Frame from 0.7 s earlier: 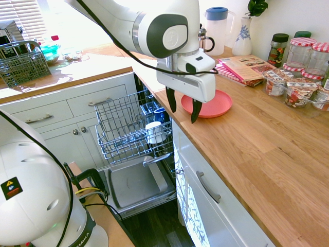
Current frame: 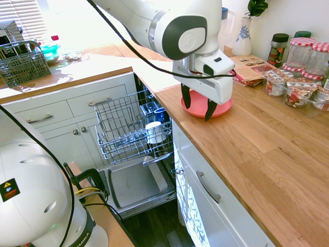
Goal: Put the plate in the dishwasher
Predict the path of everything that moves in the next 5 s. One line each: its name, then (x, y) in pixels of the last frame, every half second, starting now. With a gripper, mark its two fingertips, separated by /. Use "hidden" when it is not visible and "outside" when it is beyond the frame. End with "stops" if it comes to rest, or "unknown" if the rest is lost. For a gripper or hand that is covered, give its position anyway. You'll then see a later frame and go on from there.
red plate: (207, 103) (207, 103) (207, 103) (205, 101) (198, 99) (177, 66) (154, 55) (137, 82) (123, 106) (124, 116) (124, 119)
robot gripper: (188, 108)/(206, 121) (196, 107)/(211, 121) (204, 107)/(216, 121) (205, 110)/(211, 118) (207, 104)/(210, 109) (192, 59)/(194, 62) (166, 41)/(167, 43) (140, 66)/(142, 66) (118, 89)/(120, 89) (119, 101)/(121, 100) (119, 103)/(121, 101)

